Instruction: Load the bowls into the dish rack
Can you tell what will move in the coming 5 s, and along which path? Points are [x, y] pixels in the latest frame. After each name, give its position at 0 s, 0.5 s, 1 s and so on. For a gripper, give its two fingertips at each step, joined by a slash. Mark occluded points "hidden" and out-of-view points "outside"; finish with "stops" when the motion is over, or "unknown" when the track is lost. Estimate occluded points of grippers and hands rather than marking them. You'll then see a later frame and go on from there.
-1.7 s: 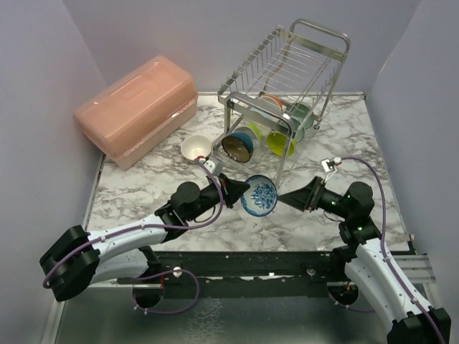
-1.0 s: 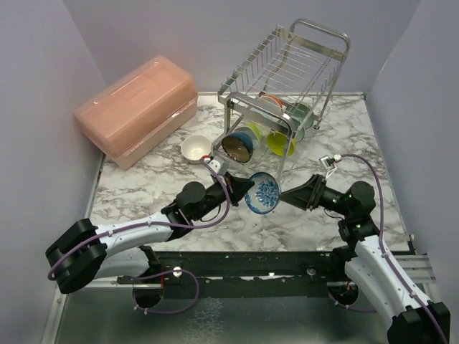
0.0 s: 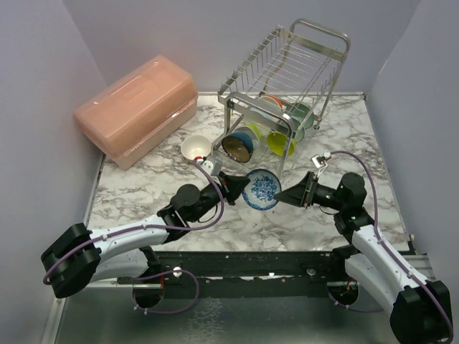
blue and white floral bowl: [261, 189] [264, 192] [268, 195] [268, 194] [274, 191] [290, 187] [304, 179] [301, 163] [285, 160] [278, 158] [278, 156]
robot's left gripper: [250, 179]/[250, 179] [258, 184]/[258, 184] [258, 183]/[258, 183] [257, 182]/[257, 182] [242, 169]/[259, 179] [228, 170]/[249, 178] [219, 171]/[241, 176] [207, 171]/[229, 171] [206, 171]/[227, 171] stops
robot's right gripper: [275, 194]/[277, 195] [275, 192]/[276, 191] [273, 193]/[276, 195] [274, 194]/[276, 194] [277, 189]/[284, 190] [293, 187]/[304, 189] [308, 179]/[323, 181] [302, 163]/[316, 160] [291, 152]/[302, 147] [291, 144]/[291, 144] [285, 144]/[295, 141]

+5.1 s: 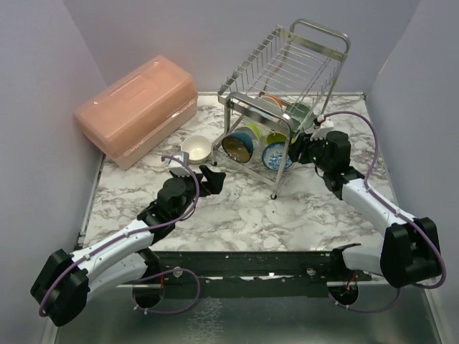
robot's left gripper: [204, 174]/[224, 173] [204, 175]/[225, 174] [204, 175]/[225, 174] [204, 175]/[225, 174] [227, 177]/[240, 179] [259, 171]/[264, 173] [275, 162]/[276, 163] [278, 162]/[278, 162] [276, 161]/[276, 161] [273, 166]/[273, 166] [275, 166]/[275, 166]
robot's right gripper: [286, 147]/[296, 146] [291, 157]/[294, 158] [296, 157]/[296, 157] [300, 155]/[300, 155] [300, 147]/[300, 147] [300, 149]/[300, 149] [298, 149]/[298, 149] [296, 152]/[296, 152] [294, 153]/[295, 153] [292, 154]/[293, 154] [282, 150]/[287, 150]

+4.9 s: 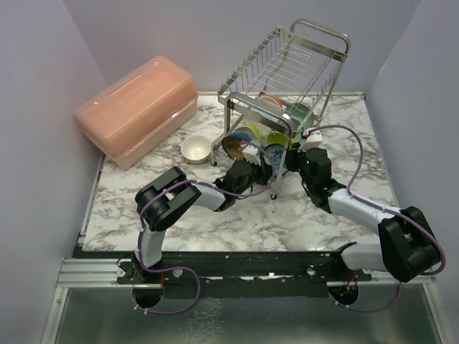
blue and white floral bowl: [275, 160] [274, 159] [274, 158] [276, 156] [275, 153] [273, 152] [273, 152] [275, 151] [277, 150] [280, 149] [282, 147]
robot's left gripper: [273, 167]/[273, 167] [276, 164]/[276, 164] [270, 166]/[278, 169] [272, 164]/[284, 169] [274, 160]/[287, 164] [284, 169]/[285, 169] [280, 170]/[280, 171] [278, 170]/[279, 170] [277, 170]/[278, 170] [275, 168]/[277, 168] [275, 164]/[276, 164]
robot's right gripper: [286, 151]/[290, 151] [278, 150]/[284, 149] [280, 151]/[295, 154] [291, 151]/[300, 158] [282, 153]/[286, 157] [282, 149]/[287, 154] [285, 148]/[293, 152] [284, 153]/[289, 156] [288, 155]/[288, 155] [293, 151]/[293, 151] [296, 148]/[296, 148]

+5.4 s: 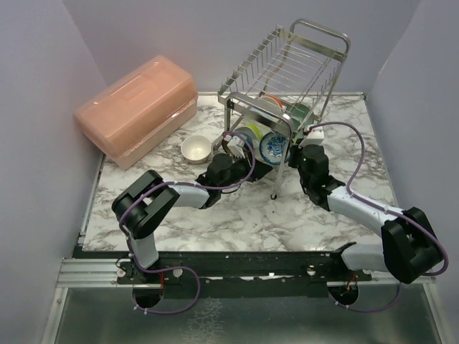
robot's left gripper: [270, 166]/[271, 166] [269, 165]/[271, 165] [270, 155]/[279, 154] [275, 152]/[280, 145] [280, 150]/[282, 142] [284, 146]/[286, 139] [287, 142]/[287, 141] [283, 144]/[283, 144] [278, 146]/[278, 145] [272, 148]/[272, 148] [269, 151]/[271, 145]
robot's right gripper: [293, 146]/[293, 146] [297, 151]/[297, 151] [298, 149]/[298, 149] [296, 150]/[296, 150] [294, 155]/[294, 155] [294, 155]/[294, 155] [296, 157]/[296, 157] [289, 157]/[299, 157] [282, 161]/[298, 161] [289, 165]/[308, 167] [288, 168]/[309, 169]

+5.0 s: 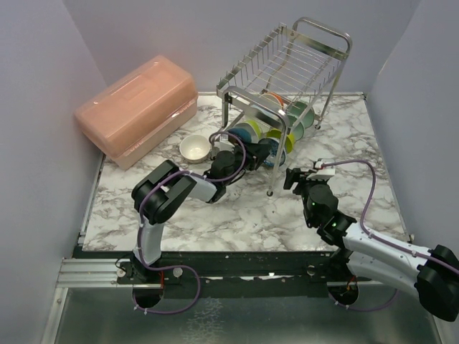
cream bowl with white interior: [195, 148] [195, 148] [195, 148] [195, 148] [195, 148] [194, 148] [189, 148] [183, 147] [201, 129] [224, 106] [250, 95]
robot's left gripper: [269, 151]/[271, 145] [264, 151]/[267, 145] [238, 161]/[248, 157] [193, 170]/[212, 161] [185, 170]/[199, 156] [190, 162]/[195, 154] [186, 166]/[186, 165] [178, 153]/[179, 153] [184, 125]/[184, 125] [219, 96]/[220, 96] [246, 85]/[247, 86]
robot's right gripper: [288, 168]/[308, 169] [288, 164]/[309, 166] [296, 162]/[314, 167] [296, 168]/[311, 176] [296, 172]/[311, 180] [294, 173]/[309, 179] [292, 176]/[307, 179] [287, 175]/[299, 174] [295, 155]/[307, 150] [292, 139]/[302, 127] [290, 110]/[301, 96]

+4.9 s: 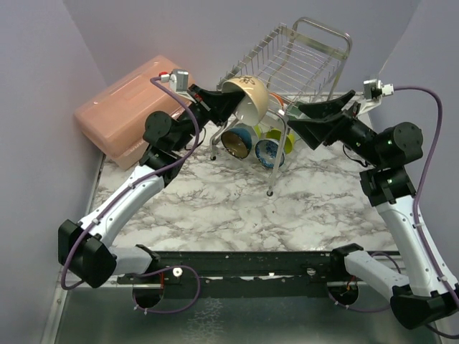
cream bowl with white interior: [246, 100] [264, 76] [276, 67] [280, 73] [280, 78] [280, 81] [285, 82] [288, 76] [287, 75] [283, 78] [282, 74]
robot's left gripper: [241, 90]/[242, 91] [254, 66]/[255, 66] [263, 56]/[265, 57] [265, 61]/[266, 61] [269, 63]/[270, 64] [268, 64]/[269, 65] [259, 52]/[278, 66] [235, 45]/[262, 60] [261, 59]/[275, 68] [267, 63]/[268, 63] [266, 56]/[266, 56]
robot's right gripper: [290, 119]/[300, 105] [292, 90]/[308, 78] [293, 83]/[314, 73] [281, 77]/[301, 63] [277, 80]/[292, 58] [275, 87]/[284, 72] [287, 73]/[288, 72] [291, 66]/[294, 65] [291, 62]/[294, 61] [286, 71]/[300, 64] [291, 70]/[308, 61]

